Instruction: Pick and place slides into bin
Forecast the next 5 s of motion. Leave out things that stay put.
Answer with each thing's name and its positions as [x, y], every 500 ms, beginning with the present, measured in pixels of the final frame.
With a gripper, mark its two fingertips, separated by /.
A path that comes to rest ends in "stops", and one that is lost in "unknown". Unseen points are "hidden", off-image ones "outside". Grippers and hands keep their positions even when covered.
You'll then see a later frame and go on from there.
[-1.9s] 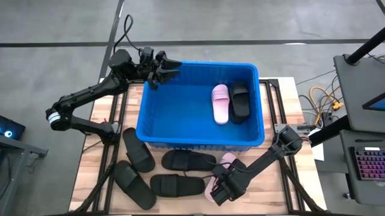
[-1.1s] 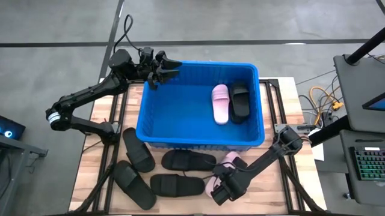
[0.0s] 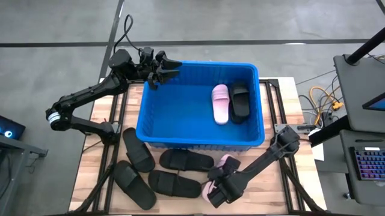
pink slide: [217, 178] [218, 181] [219, 184] [219, 165] [217, 141] [216, 117] [217, 111] [218, 105] [218, 98] stops
robot's left gripper: [180, 63]/[178, 70] [180, 64]/[178, 71] [180, 64]/[178, 71] [180, 64]/[178, 71] [180, 64]/[178, 71] [179, 61]/[176, 68] [167, 50]/[167, 60] [165, 48]/[165, 57] [163, 46]/[164, 54] stops
robot's right gripper: [219, 177]/[223, 169] [222, 173]/[225, 169] [222, 170]/[222, 170] [213, 172]/[213, 172] [216, 145]/[216, 145] [216, 103]/[216, 103] [213, 84]/[213, 84] [216, 83]/[216, 83] [218, 86]/[218, 86] stops

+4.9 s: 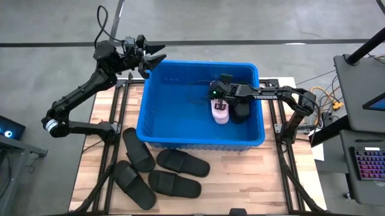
robot's left gripper: [163, 46]/[164, 54] [164, 46]/[164, 55] [164, 46]/[165, 55] [164, 46]/[165, 55] [164, 46]/[165, 55] [164, 46]/[165, 55] [164, 46]/[165, 55] [163, 52]/[162, 61] [155, 60]/[154, 67] [163, 62]/[163, 68] [183, 90]/[183, 99]
robot's right gripper: [219, 88]/[219, 88] [219, 87]/[219, 87] [221, 87]/[221, 87] [221, 91]/[221, 89] [221, 96]/[223, 87] [224, 95]/[226, 87] [226, 96]/[227, 87] [220, 78]/[225, 71] [231, 63]/[237, 54] [264, 82]/[264, 71] [271, 94]/[271, 84]

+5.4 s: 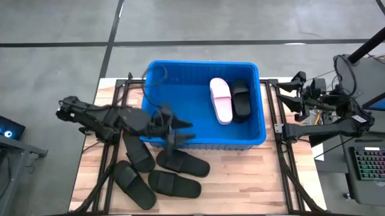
robot's left gripper: [193, 125]/[195, 134] [192, 168]/[196, 175] [178, 186]/[187, 191] [169, 183]/[179, 185] [166, 183]/[176, 183] [165, 183]/[174, 184] [165, 185]/[173, 186] [169, 186]/[170, 186] [171, 186]/[174, 187] [171, 185]/[180, 186] [166, 180]/[174, 182]
robot's right gripper: [276, 95]/[275, 85] [268, 96]/[268, 87] [255, 100]/[255, 90] [249, 101]/[250, 92] [255, 97]/[256, 87] stops

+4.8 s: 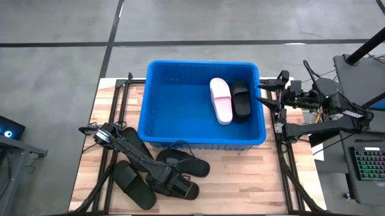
robot's left gripper: [168, 181]/[175, 182] [166, 180]/[173, 181] [165, 182]/[173, 184] [172, 173]/[180, 175] [169, 179]/[177, 181] [168, 181]/[176, 184] [163, 178]/[170, 181] [168, 182]/[175, 185] [165, 179]/[172, 183] [166, 181]/[173, 184] [156, 176]/[164, 180]

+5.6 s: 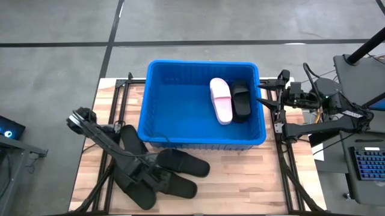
black slide: [171, 184] [171, 184] [171, 184] [171, 184] [174, 184] [176, 184] [178, 184] [179, 185] [180, 186] [186, 171] [194, 147]
robot's left gripper: [152, 177]/[160, 179] [154, 177]/[160, 177] [153, 181]/[159, 181] [154, 182]/[160, 182] [158, 184]/[163, 183] [161, 182]/[166, 182] [167, 176]/[171, 176] [168, 176]/[170, 177] [171, 179]/[171, 179] [170, 179]/[170, 179] [177, 161]/[177, 161]

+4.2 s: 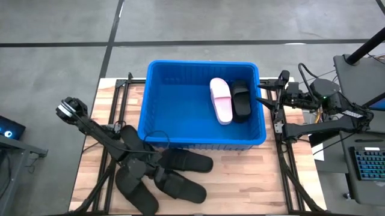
black slide: [180, 186] [189, 161] [198, 137] [205, 127] [208, 126] [209, 126] [209, 126] [209, 126] [209, 128] stops
robot's left gripper: [171, 180]/[171, 180] [171, 177]/[171, 177] [180, 142]/[180, 142] [188, 121]/[188, 121] [190, 118]/[190, 118] [191, 119]/[191, 119] [191, 118]/[191, 118] [191, 118]/[191, 118] [191, 123]/[191, 123] stops
robot's right gripper: [254, 98]/[256, 87] [254, 98]/[256, 87] [254, 98]/[256, 88] [257, 98]/[259, 85] [248, 101]/[247, 88] [240, 106]/[237, 94] [225, 118]/[221, 109] [214, 122]/[209, 114] [210, 123]/[205, 115] [209, 127]/[203, 120] [202, 129]/[197, 124]

